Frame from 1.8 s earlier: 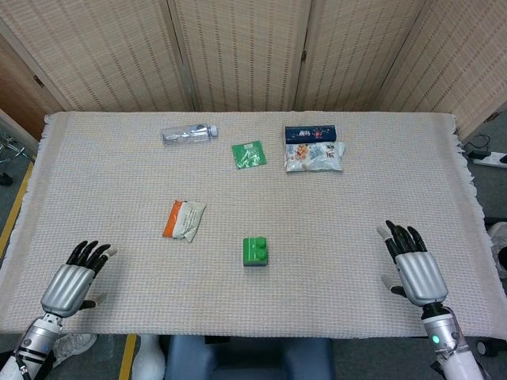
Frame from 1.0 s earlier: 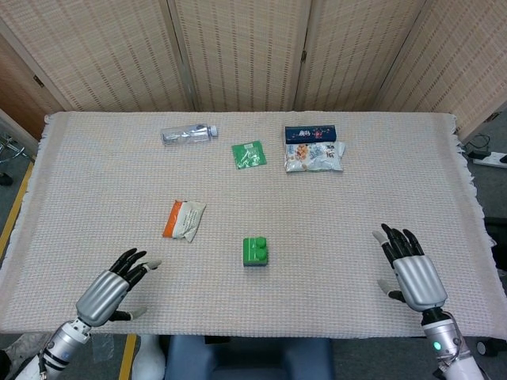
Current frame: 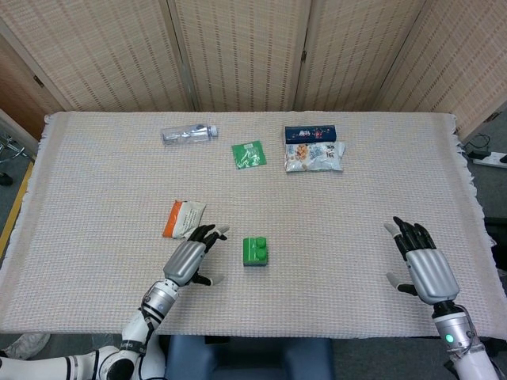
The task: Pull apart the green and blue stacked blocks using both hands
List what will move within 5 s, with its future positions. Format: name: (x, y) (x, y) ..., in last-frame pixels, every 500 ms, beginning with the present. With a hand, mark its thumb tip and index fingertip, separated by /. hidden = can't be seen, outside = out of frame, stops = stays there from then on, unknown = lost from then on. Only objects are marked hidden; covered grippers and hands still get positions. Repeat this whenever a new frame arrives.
green block: (255, 250) (255, 250) (255, 250) (255, 250) (255, 249) (253, 250) (248, 246) (241, 233) (236, 224) stops
blue block: (255, 253) (255, 253) (255, 253) (255, 253) (256, 252) (254, 253) (252, 249) (247, 237) (243, 229) stops
left robot hand: (223, 276)/(229, 227) (235, 273)/(240, 225) (247, 270)/(249, 222) (252, 266)/(254, 223) (253, 264)/(253, 234) (250, 266)/(250, 235) (246, 262)/(246, 231) (240, 250)/(238, 217) (234, 242)/(232, 207) stops
right robot hand: (387, 274)/(385, 225) (391, 272)/(390, 222) (394, 271)/(394, 220) (393, 273)/(394, 222) (394, 272)/(395, 220) (387, 274)/(386, 224) (370, 275)/(366, 226) (334, 271)/(331, 222) (298, 257)/(297, 208) (279, 254)/(278, 207) (264, 246)/(262, 201)

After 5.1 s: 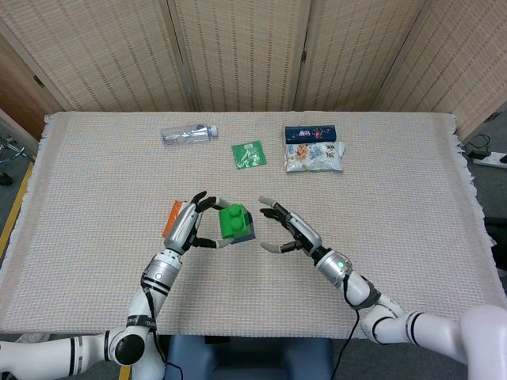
green block: (234, 222) (236, 222) (238, 224) (238, 223) (238, 223) (239, 221) (236, 211) (218, 212) (197, 234) (193, 242) (194, 246)
blue block: (242, 227) (242, 228) (242, 228) hidden hidden hidden (246, 225) (270, 230) (304, 234) (326, 237) (313, 246)
left robot hand: (233, 239)/(231, 205) (234, 240)/(232, 206) (236, 241)/(234, 207) (236, 240)/(234, 207) (236, 240)/(234, 207) (238, 238)/(236, 205) (235, 229)/(232, 196) (218, 229)/(215, 198) (196, 249)/(195, 219) (193, 256)/(187, 230) (193, 262)/(189, 213)
right robot hand: (261, 244)/(259, 199) (249, 245)/(244, 203) (242, 244)/(237, 206) (238, 242)/(238, 206) (238, 241)/(238, 206) (242, 238)/(242, 205) (247, 239)/(249, 208) (272, 243)/(269, 215) (307, 246)/(302, 219) (328, 250)/(326, 222) (331, 256)/(325, 214)

